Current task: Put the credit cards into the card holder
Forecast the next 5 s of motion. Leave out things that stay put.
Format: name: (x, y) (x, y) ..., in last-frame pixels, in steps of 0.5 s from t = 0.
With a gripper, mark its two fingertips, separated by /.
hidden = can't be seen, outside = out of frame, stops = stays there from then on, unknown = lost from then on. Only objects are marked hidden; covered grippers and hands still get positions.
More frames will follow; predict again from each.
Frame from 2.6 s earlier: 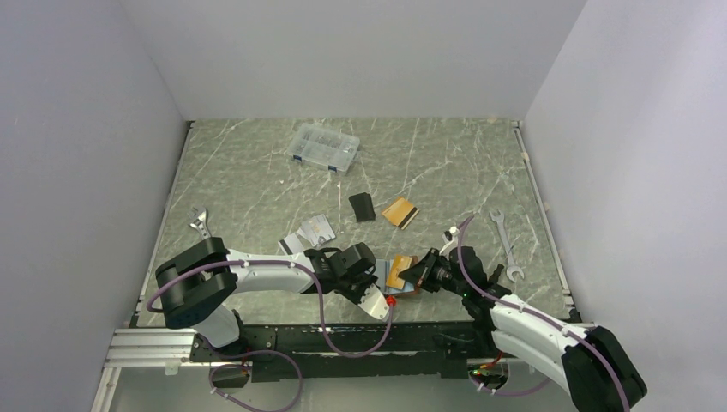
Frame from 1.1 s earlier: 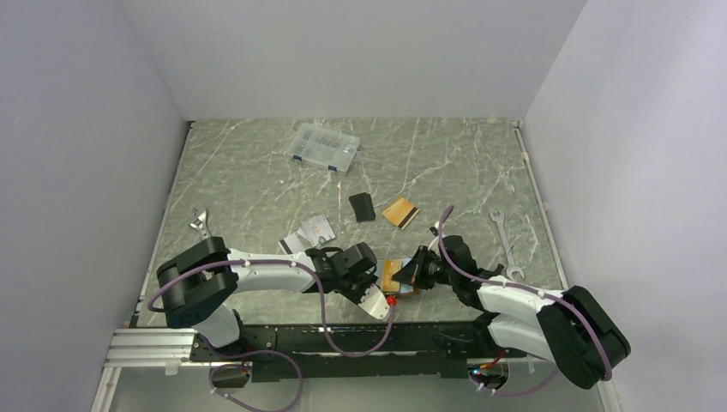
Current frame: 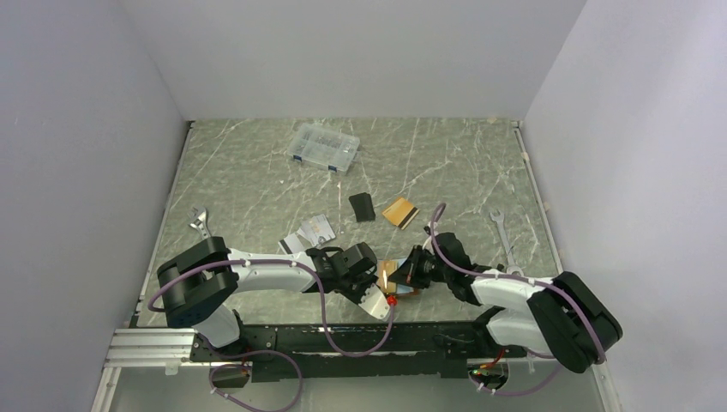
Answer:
gold credit card: (390, 277) (388, 277) (386, 277) (383, 277) hidden hidden hidden hidden (371, 275) stops
robot's left gripper: (362, 286)/(362, 286) (362, 286)/(362, 286) (362, 285)/(362, 285) (362, 286)/(362, 286) (362, 286)/(362, 286) (362, 286)/(362, 286) (361, 286)/(361, 286) (359, 287)/(359, 287) (350, 278)/(350, 278) (345, 272)/(345, 272) (344, 266)/(344, 266)
robot's right gripper: (389, 279)/(390, 279) (383, 277)/(391, 280) (380, 280)/(395, 282) (373, 282)/(388, 282) (372, 283)/(388, 282) (374, 282)/(391, 280) (370, 280)/(386, 278) (365, 278)/(382, 275) (384, 257)/(406, 257) (389, 264)/(415, 259) (403, 273)/(427, 270)

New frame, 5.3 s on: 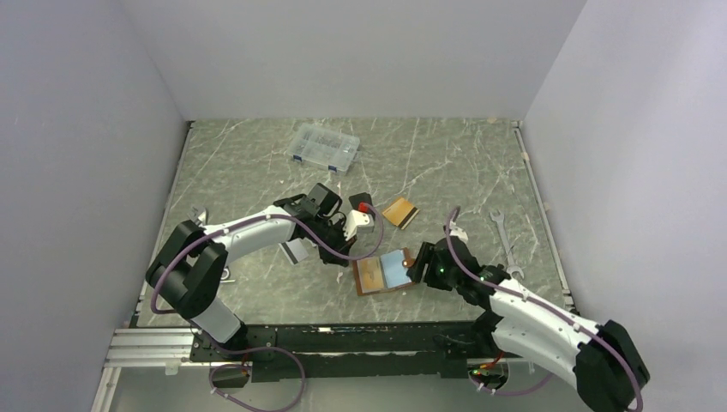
brown leather card holder: (383, 272) (383, 272) (376, 248) (368, 239) (366, 237) (368, 254) (366, 277) (364, 279) (364, 279) (363, 279) hidden
gold credit card: (370, 274) (370, 274) (364, 252) (356, 242) hidden hidden hidden hidden hidden hidden hidden
robot's left gripper: (348, 264)/(348, 264) (349, 264)/(349, 264) (342, 250)/(342, 250) (344, 236)/(344, 236) (350, 241)/(350, 241) (357, 254)/(357, 254) (362, 264)/(362, 264) (360, 266)/(360, 266) (351, 265)/(351, 265) (349, 290)/(349, 290) (355, 303)/(355, 303)
robot's right gripper: (408, 272)/(427, 277) (399, 275)/(406, 279) (395, 252)/(395, 252) (390, 241)/(390, 241) (382, 244)/(382, 244) (372, 268)/(372, 268) (368, 287)/(376, 289) (382, 288)/(396, 286) (380, 288)/(394, 279) (377, 287)/(390, 280) (386, 266)/(400, 263)

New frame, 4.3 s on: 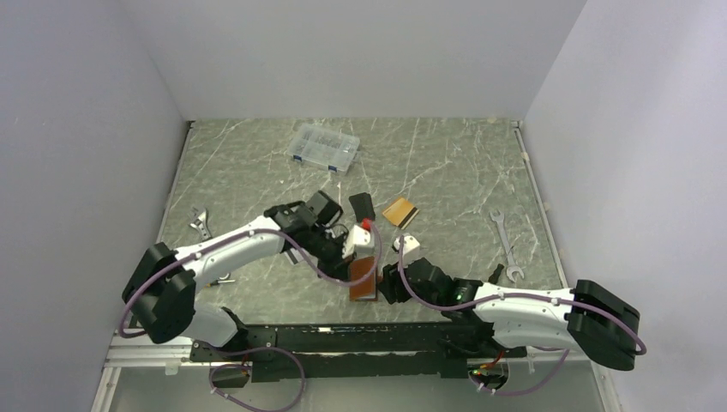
brown leather card holder: (363, 279) hidden hidden (362, 281) (361, 280) (360, 278) (360, 277) (359, 275) (358, 273) (361, 267) (362, 264)
robot's left gripper: (350, 281)/(350, 281) (349, 294)/(349, 294) (361, 300)/(361, 300) (337, 266)/(337, 266) (349, 281)/(349, 289) (349, 279)/(349, 285) (348, 268)/(348, 274) (350, 278)/(349, 285) (349, 285)/(348, 291) (355, 274)/(356, 280) (374, 266)/(376, 276)
robot's right gripper: (377, 285)/(390, 277) (384, 267)/(398, 264) (387, 267)/(401, 265) (386, 275)/(400, 272) (381, 285)/(395, 279) (387, 281)/(400, 275) (378, 289)/(393, 281) (373, 286)/(385, 277) (374, 276)/(380, 273) (377, 269)/(378, 269) (380, 276)/(393, 272)

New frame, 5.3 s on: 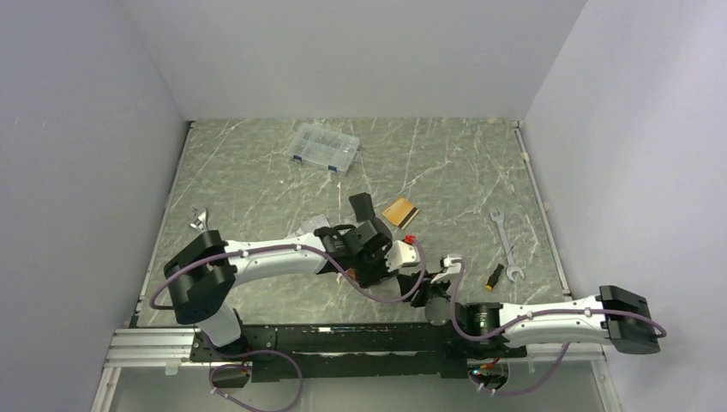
brown leather card holder: (359, 264) hidden (356, 256) (356, 256) (356, 256) hidden hidden (353, 245) stops
robot's left gripper: (377, 272)/(379, 282) (363, 259)/(365, 267) (358, 241)/(360, 252) (354, 238)/(356, 248) (353, 239)/(355, 250) (354, 248)/(357, 265) (354, 254)/(355, 257) (351, 246)/(351, 246) stops
robot's right gripper: (399, 274)/(412, 273) (400, 279)/(418, 277) (397, 278)/(415, 276) (395, 279)/(414, 276) (395, 278)/(413, 276) (395, 278)/(413, 275) (395, 278)/(412, 275) (389, 281)/(407, 276) (366, 266)/(384, 260) (356, 263)/(370, 256) (357, 265)/(371, 257)

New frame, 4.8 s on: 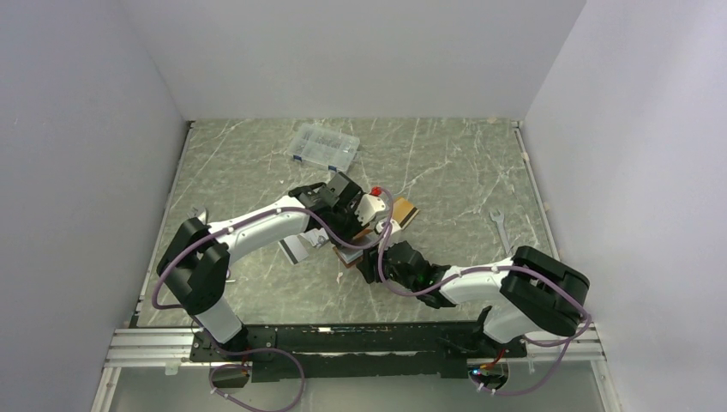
robot's right gripper: (356, 265)/(369, 257) (360, 268)/(374, 259) (357, 268)/(367, 260) (362, 262)/(363, 261) (369, 256)/(370, 256) (374, 265)/(390, 261) (358, 264)/(375, 260) (353, 262)/(369, 258) (355, 257)/(371, 254) (365, 261)/(380, 258) (376, 258)/(384, 258)

